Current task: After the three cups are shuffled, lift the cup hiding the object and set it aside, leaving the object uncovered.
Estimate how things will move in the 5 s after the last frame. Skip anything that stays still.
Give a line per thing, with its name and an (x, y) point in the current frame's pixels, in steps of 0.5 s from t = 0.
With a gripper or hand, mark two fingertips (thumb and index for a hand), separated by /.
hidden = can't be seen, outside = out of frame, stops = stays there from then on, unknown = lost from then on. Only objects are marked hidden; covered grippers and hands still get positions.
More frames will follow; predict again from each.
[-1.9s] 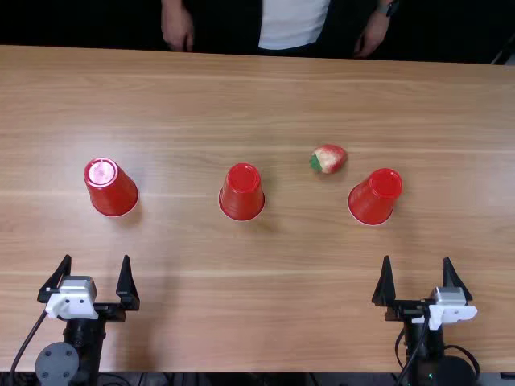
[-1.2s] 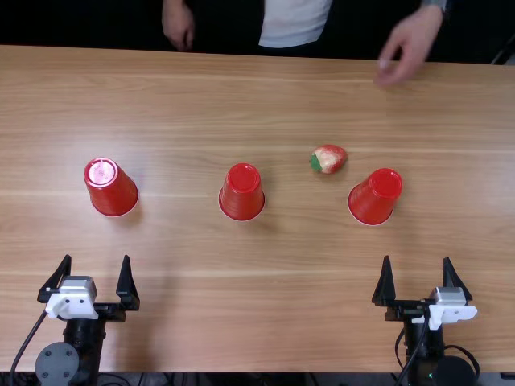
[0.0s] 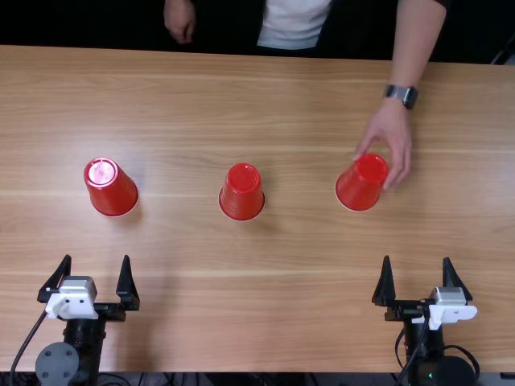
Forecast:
red plastic cup: (361, 183) (369, 195) (363, 189) (281, 161) (191, 153) (136, 175) (117, 182) (117, 182) (148, 173) (234, 158) (248, 186)
red plastic cup: (111, 187) (111, 187) (116, 203) (222, 231) (322, 231) (358, 200) (369, 190) stops
red plastic cup: (241, 192) (241, 192) (241, 192) (241, 192) (241, 192) (241, 192) (241, 192) (241, 192) (215, 198) (135, 199) (116, 187)
hand on the left: (189, 39)/(182, 43) (182, 20)/(171, 25) (140, 127)/(132, 143) (207, 196)/(219, 219) (294, 197)/(320, 218) (332, 166)/(360, 181) (251, 99)/(267, 111) (154, 100)/(151, 124) (149, 123)/(145, 153) (232, 114)/(239, 131) (243, 121)/(255, 150)
hand on the right: (356, 158)/(386, 187) (369, 155)/(415, 182) (357, 148)/(381, 177) (277, 128)/(282, 150) (193, 116)/(187, 131) (145, 117)/(131, 131) (226, 95)/(217, 111) (265, 117)/(261, 138) (219, 147)/(218, 183) (134, 139)/(127, 180) (116, 114)/(103, 153)

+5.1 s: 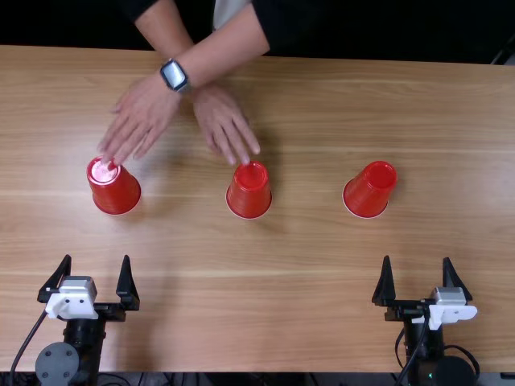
hand on the left: (245, 122)/(257, 152) (202, 72)/(203, 84) (182, 44)/(176, 46) (195, 48)/(189, 53) stops
hand on the right: (113, 110)/(100, 150) (271, 56)/(269, 70) (361, 33)/(367, 33) (353, 55)/(359, 59) (355, 54)/(360, 58) (351, 53)/(357, 58) stops
robot's left gripper: (73, 255)/(128, 256) (73, 255)/(128, 256) (73, 255)/(128, 256) (73, 255)/(128, 256) (52, 250)/(114, 251) (27, 240)/(98, 238) (29, 254)/(100, 250) (32, 248)/(103, 243) (37, 243)/(105, 238) (40, 247)/(108, 242) (44, 240)/(110, 235)
robot's right gripper: (387, 256)/(444, 256) (387, 256)/(444, 256) (387, 256)/(444, 256) (387, 256)/(444, 256) (415, 249)/(480, 253) (432, 244)/(502, 248) (417, 242)/(485, 240) (386, 246)/(447, 239) (365, 231)/(424, 220) (306, 189)/(359, 168) (268, 174)/(315, 152)

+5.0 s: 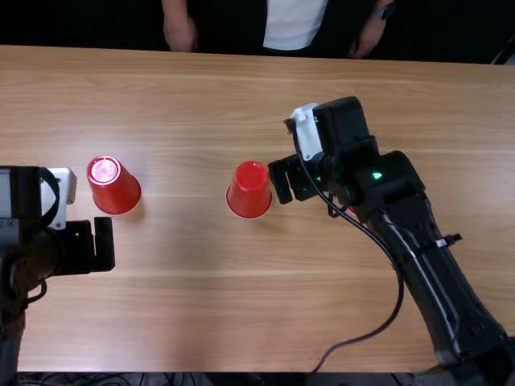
red plastic cup: (249, 190) (249, 190) (249, 190) (249, 190) (249, 191) (249, 191) (265, 191) (300, 209) (303, 227) (303, 241) (300, 243)
robot's left gripper: (44, 240)/(110, 235) (45, 233)/(110, 228) (44, 232)/(109, 226) (44, 231)/(109, 226) (44, 231)/(109, 226) (44, 231)/(109, 226) (44, 232)/(109, 226) (43, 234)/(108, 229) (36, 242)/(103, 236) stops
robot's right gripper: (268, 174)/(315, 152) (245, 181)/(289, 157) (227, 185)/(268, 160) (225, 188)/(265, 164) (228, 194)/(261, 174) (233, 192)/(257, 178) (245, 185)/(272, 169) (289, 220)/(317, 205) (294, 235)/(320, 223) (290, 243)/(324, 228) (290, 224)/(334, 205)

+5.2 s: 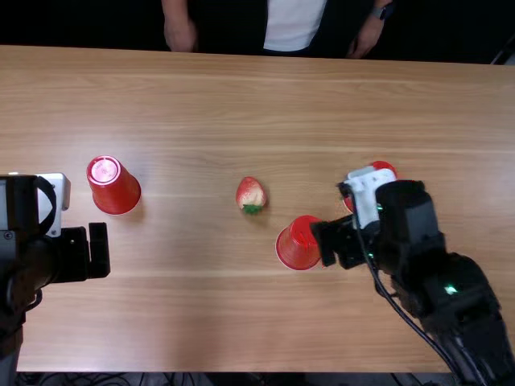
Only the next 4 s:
hand on the left: (196, 47)/(189, 53) (196, 47)/(189, 53) (196, 47)/(189, 53) (196, 47)/(189, 53) (196, 47)/(189, 53) (195, 47)/(189, 53) (192, 46)/(186, 53) (187, 46)/(180, 53) (183, 46)/(176, 52)
hand on the right: (348, 54)/(355, 58) (349, 54)/(355, 58) (352, 53)/(363, 56) (354, 49)/(363, 58) (353, 51)/(358, 55) (357, 50)/(358, 55) (360, 48)/(357, 55) (361, 46)/(357, 57) (362, 44)/(356, 59)
robot's left gripper: (35, 245)/(103, 239) (41, 281)/(106, 275) (47, 311)/(110, 305) (55, 322)/(116, 318) (72, 306)/(128, 308) (69, 261)/(127, 264) (75, 252)/(131, 255) stops
robot's right gripper: (311, 224)/(360, 204) (386, 243)/(447, 238) (389, 283)/(450, 277) (393, 315)/(456, 311) (388, 328)/(448, 325) (407, 281)/(473, 282) (401, 254)/(464, 256) (388, 255)/(446, 256) (388, 255)/(445, 256)

